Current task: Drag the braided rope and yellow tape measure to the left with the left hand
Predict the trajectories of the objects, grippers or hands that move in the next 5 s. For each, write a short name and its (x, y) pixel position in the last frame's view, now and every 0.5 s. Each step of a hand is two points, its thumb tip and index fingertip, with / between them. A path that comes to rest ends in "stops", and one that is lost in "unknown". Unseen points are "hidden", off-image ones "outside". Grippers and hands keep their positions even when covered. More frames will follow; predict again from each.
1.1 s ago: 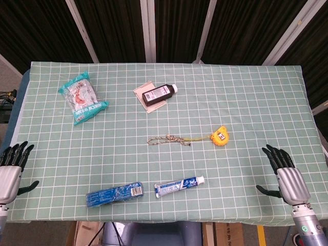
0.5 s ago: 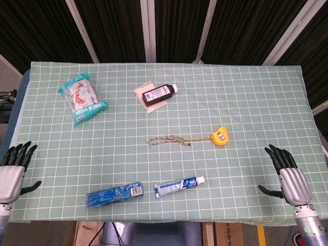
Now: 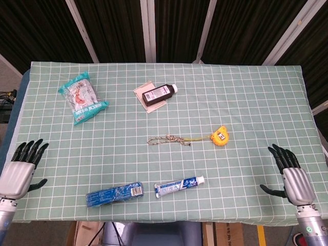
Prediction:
braided rope: (170, 140) (170, 140) (170, 140) (170, 140) (170, 140) (170, 140) (170, 140) (169, 140) (159, 138) (129, 135) (78, 138)
yellow tape measure: (220, 137) (220, 137) (220, 137) (220, 137) (220, 137) (220, 137) (220, 137) (220, 137) (211, 137) (182, 138) (134, 140)
left robot hand: (47, 180)/(48, 144) (78, 151)/(84, 129) (124, 139)/(128, 128) (143, 145)/(148, 137) (149, 145)/(152, 139) (151, 144)/(153, 140) (152, 144)/(153, 140) (151, 143)/(153, 140) (140, 140)/(142, 137) (108, 133)/(109, 131) (53, 137)/(54, 133)

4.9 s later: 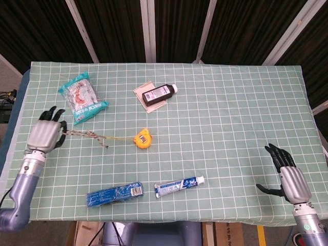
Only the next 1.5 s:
braided rope: (86, 136) (54, 144) (58, 153) (58, 153)
yellow tape measure: (143, 139) (110, 142) stops
left robot hand: (64, 135)/(65, 132) (24, 143)/(24, 136) (31, 167)/(29, 131) (33, 178)/(28, 141)

